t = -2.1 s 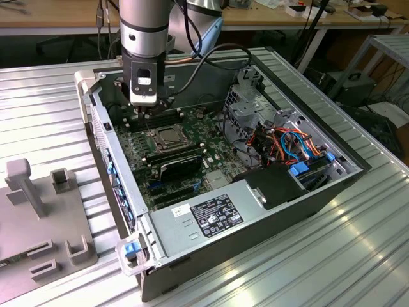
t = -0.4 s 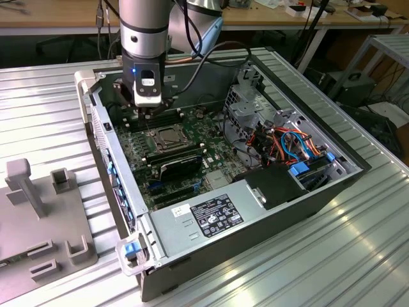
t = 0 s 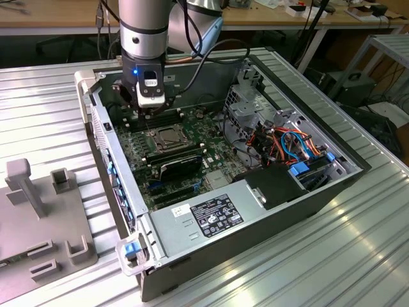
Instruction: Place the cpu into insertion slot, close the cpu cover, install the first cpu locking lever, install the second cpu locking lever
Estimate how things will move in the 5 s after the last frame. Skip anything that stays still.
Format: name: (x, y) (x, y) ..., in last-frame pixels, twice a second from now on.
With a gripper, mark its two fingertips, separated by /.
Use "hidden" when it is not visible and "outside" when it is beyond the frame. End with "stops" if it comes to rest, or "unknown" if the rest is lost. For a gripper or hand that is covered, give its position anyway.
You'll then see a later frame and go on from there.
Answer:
metal CPU locking lever: (146, 123) (146, 123) (147, 122) (148, 122) (151, 122) (154, 122) (157, 122) stops
gripper: (144, 123)/(143, 123) (142, 123)/(141, 123) (140, 120)/(140, 120) (146, 119)/(146, 118) (156, 117)/(155, 117) stops

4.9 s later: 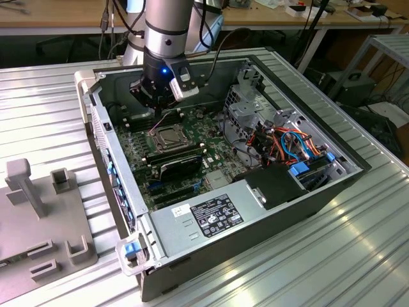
gripper: (158, 118)/(158, 118) (164, 117)/(163, 117) (164, 117)/(164, 117) (164, 118)/(164, 118) (166, 117)/(166, 117) (167, 119)/(167, 119) (168, 120)/(168, 120) stops

